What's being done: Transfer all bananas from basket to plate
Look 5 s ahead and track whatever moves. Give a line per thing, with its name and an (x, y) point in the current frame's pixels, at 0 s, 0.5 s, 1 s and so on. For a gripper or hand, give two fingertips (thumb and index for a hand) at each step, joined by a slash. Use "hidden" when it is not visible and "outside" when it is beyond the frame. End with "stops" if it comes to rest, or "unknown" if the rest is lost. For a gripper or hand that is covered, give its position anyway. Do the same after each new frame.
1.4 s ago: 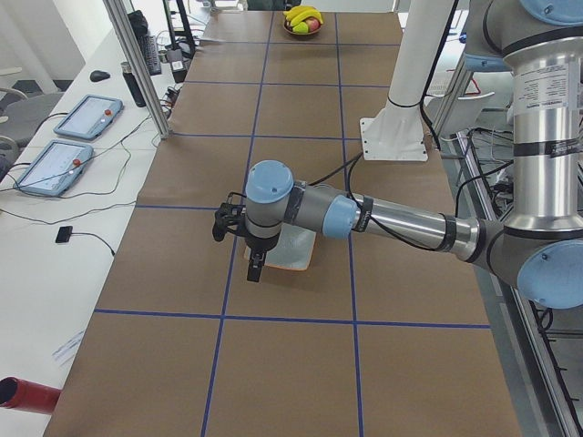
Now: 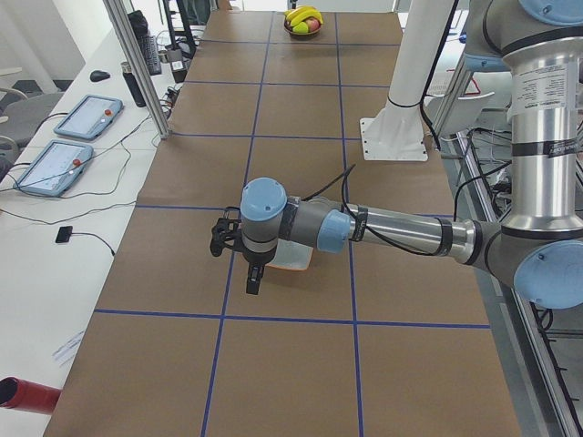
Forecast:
green-handled tool: hidden hidden hidden (56, 20) (58, 36) (60, 54) (66, 58) (71, 59) stops
hand on the left: outside outside outside (44, 3)/(45, 7) (50, 26)/(53, 32) (58, 51)/(63, 59) (62, 63)/(68, 70) (66, 71)/(71, 76) outside outside outside
hand on the right: outside outside outside outside outside (66, 55)/(70, 59) (68, 65)/(73, 70) (70, 73)/(75, 78) (72, 72)/(77, 76) stops
robot's right gripper: (295, 8)/(293, 3) (301, 7)/(299, 1) (304, 6)/outside (310, 8)/outside (314, 13)/(309, 3) (315, 13)/(310, 3) (314, 15)/(310, 4) stops

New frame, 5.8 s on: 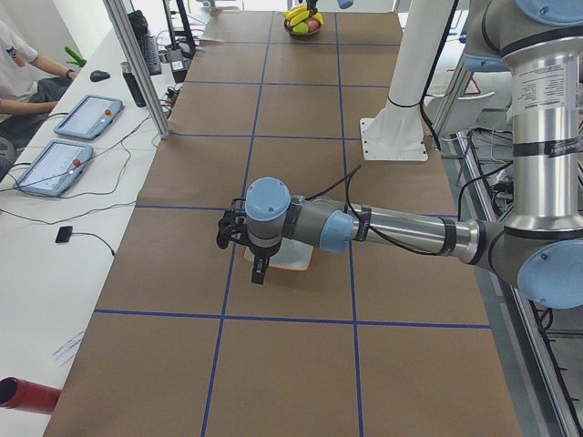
yellow banana: (305, 15) (304, 15) (295, 20) (286, 28) (275, 49) (264, 71) (270, 81) (276, 88) (280, 85) (285, 82) (285, 80)
hand on the right: (73, 74)/(77, 77) outside outside outside outside (78, 64)/(85, 66) (78, 64)/(85, 66) (78, 62)/(85, 65) (77, 56)/(84, 59) (77, 50)/(83, 53) (108, 46)/(115, 46)
robot's left gripper: (260, 277)/(267, 247) (260, 275)/(268, 245) (258, 274)/(265, 243) (232, 238)/(238, 209) (221, 187)/(226, 163) (227, 152)/(229, 128) (245, 126)/(245, 103) (264, 106)/(262, 82) (268, 95)/(267, 71) (269, 92)/(269, 68) (275, 90)/(275, 67)
robot's right gripper: (311, 16)/(309, 10) (310, 15)/(308, 10) (307, 17)/(305, 12) (288, 26)/(287, 22) (272, 51)/(271, 48) (270, 71)/(270, 69) (274, 86)/(275, 85) (280, 86)/(280, 86) (285, 83)/(285, 84) (289, 81)/(290, 82) (289, 79)/(290, 81)

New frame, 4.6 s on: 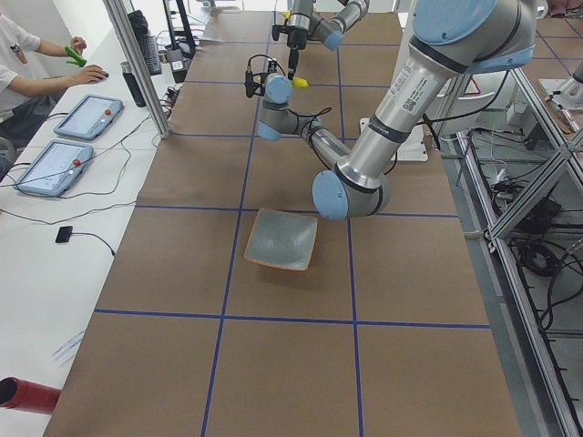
yellow banana: (286, 81) (285, 80) (284, 79) (283, 81) (278, 91) (273, 110) (274, 164) (275, 218) (277, 237) stops
hand on the right: (77, 48)/(83, 51) (121, 46)/(128, 45) (137, 45)/(144, 42) (133, 46)/(140, 42) (127, 49)/(135, 45) (123, 51)/(130, 47) stops
robot's left gripper: (271, 92)/(271, 68) (277, 89)/(277, 66) (280, 88)/(280, 68) (280, 84)/(280, 72) (280, 85)/(280, 75) (262, 120)/(262, 110) (249, 187)/(249, 177) (262, 235)/(264, 224) (270, 250)/(271, 240) stops
robot's right gripper: (290, 80)/(290, 82) (289, 78)/(290, 80) (288, 77)/(289, 80) (288, 77)/(289, 79) (288, 66)/(289, 72) (280, 49)/(283, 55) (273, 48)/(278, 51) stops

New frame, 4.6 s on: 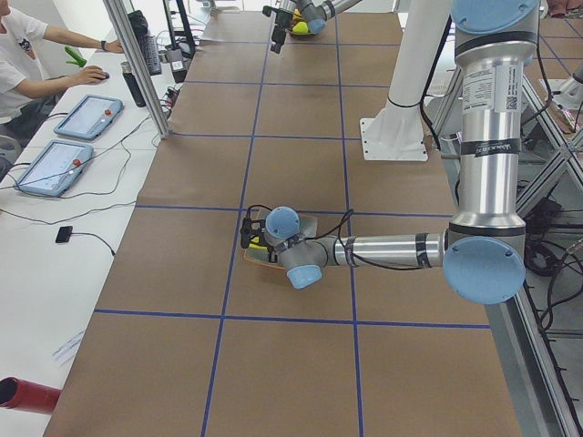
robot's left gripper: (271, 251)/(272, 240) (272, 250)/(273, 239) (272, 249)/(274, 235) (271, 242)/(273, 226) (256, 241)/(258, 224) (245, 255)/(249, 238) (242, 256)/(247, 238) (242, 255)/(247, 236) stops
robot's right gripper: (273, 51)/(277, 53) (273, 51)/(277, 53) (272, 51)/(277, 53) (270, 46)/(274, 48) (270, 29)/(273, 28) (284, 13)/(284, 8) (303, 11)/(300, 3) (310, 13)/(306, 4) stops

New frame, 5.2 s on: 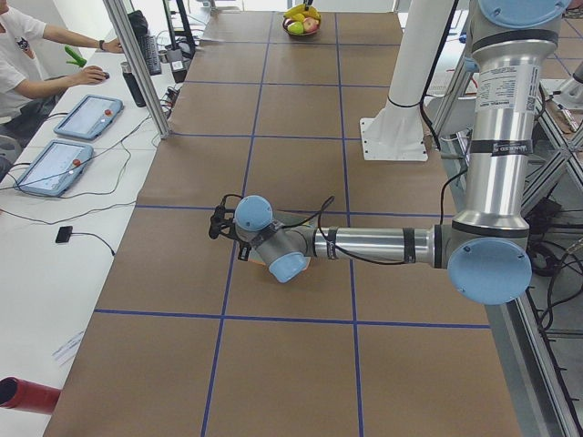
yellow banana: (300, 10) (292, 4) (283, 13) (273, 33) (264, 53) (261, 67) (265, 76) (270, 85) (271, 88) stops
hand on the left: (98, 73)/(108, 75) (98, 73)/(108, 75) (98, 73)/(108, 75) (98, 73)/(108, 75) (98, 73)/(108, 75) (98, 73)/(107, 74) (97, 72)/(107, 74) (97, 71)/(106, 74) (100, 65)/(109, 68) (106, 57)/(114, 60) (110, 49)/(119, 53)
robot's left gripper: (244, 252)/(250, 233) (243, 251)/(248, 232) (228, 224)/(230, 204) (226, 180)/(227, 161) (231, 147)/(231, 129) (241, 122)/(242, 105) (251, 107)/(253, 90) (255, 101)/(257, 84) (261, 97)/(261, 79) (263, 97)/(263, 81) (263, 93)/(263, 84)
robot's right gripper: (307, 9)/(305, 5) (301, 2)/outside (280, 4)/(280, 2) (261, 24)/(262, 23) (261, 52)/(263, 52) (269, 71)/(270, 72) (274, 87)/(275, 87) stops

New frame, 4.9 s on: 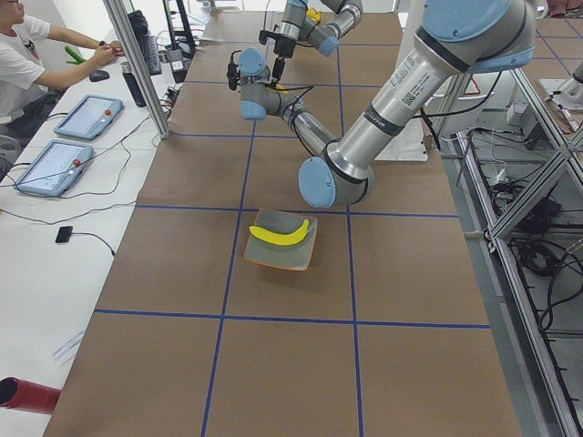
yellow banana: (269, 87) (264, 113) (260, 138) (260, 168) (265, 202) (270, 236) (272, 243) (274, 248) stops
robot's left gripper: (263, 93)/(263, 84) (264, 95)/(264, 85) (265, 121)/(265, 111) (256, 181)/(256, 171) (248, 218)/(249, 207) (265, 240)/(264, 231) (272, 247)/(271, 238) (270, 248)/(269, 239) (269, 246)/(267, 225) (268, 227)/(268, 206) (265, 206)/(267, 184)
robot's right gripper: (272, 89)/(273, 90) (276, 78)/(277, 81) (276, 64)/(278, 67) (272, 62)/(275, 63) (271, 62)/(274, 62) (271, 64)/(274, 63) (270, 64)/(274, 63) (270, 63)/(274, 62) (268, 56)/(272, 55) (269, 39)/(273, 38) (283, 19)/(287, 14)

